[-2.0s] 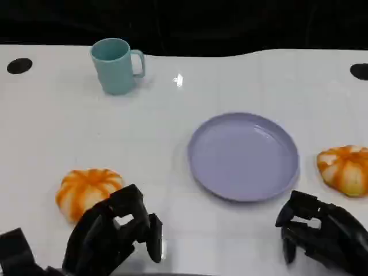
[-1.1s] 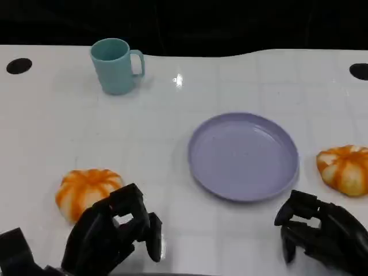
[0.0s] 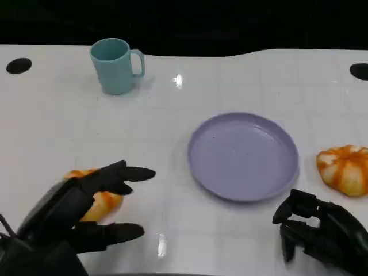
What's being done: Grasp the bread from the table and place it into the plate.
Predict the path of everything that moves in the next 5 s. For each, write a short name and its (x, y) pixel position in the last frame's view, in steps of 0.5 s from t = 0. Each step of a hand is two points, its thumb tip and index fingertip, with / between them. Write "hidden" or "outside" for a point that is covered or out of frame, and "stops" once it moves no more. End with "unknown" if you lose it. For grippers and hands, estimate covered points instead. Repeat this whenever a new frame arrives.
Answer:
orange-striped bread: (90, 195) (90, 195) (90, 195) (90, 195) (90, 195) (91, 193) (93, 187) (95, 182) (107, 168) (122, 152) (151, 144)
hand on the left: (144, 231)/(155, 173) (103, 237)/(124, 168) (95, 231)/(119, 163) (91, 225)/(116, 167) (86, 220)/(113, 172) (86, 214)/(112, 175) (93, 209)/(115, 175) (100, 203)/(117, 175) (111, 192)/(126, 162) (124, 179)/(137, 146) (152, 172)/(165, 138)

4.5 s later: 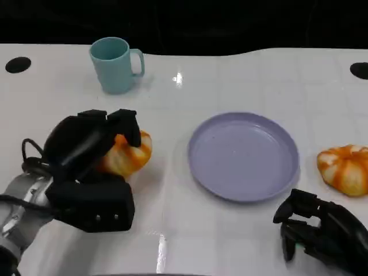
orange-striped bread: (122, 152) (151, 144) (181, 136) (202, 134) (218, 135) (224, 136) (224, 146) (223, 153) stops
hand on the left: (124, 179)/(137, 146) (152, 172)/(165, 138) (180, 164)/(193, 131) (200, 162)/(216, 130) (214, 162)/(232, 132) (223, 161)/(242, 128) (229, 164)/(252, 120) (237, 167)/(262, 110) (237, 168)/(263, 107) (230, 173)/(248, 118) (209, 192)/(217, 154)

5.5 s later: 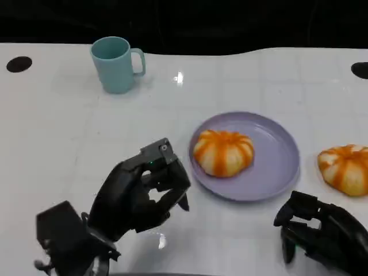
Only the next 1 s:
hand on the left: (188, 210)/(185, 189) (179, 244)/(162, 216) (164, 253)/(144, 223)

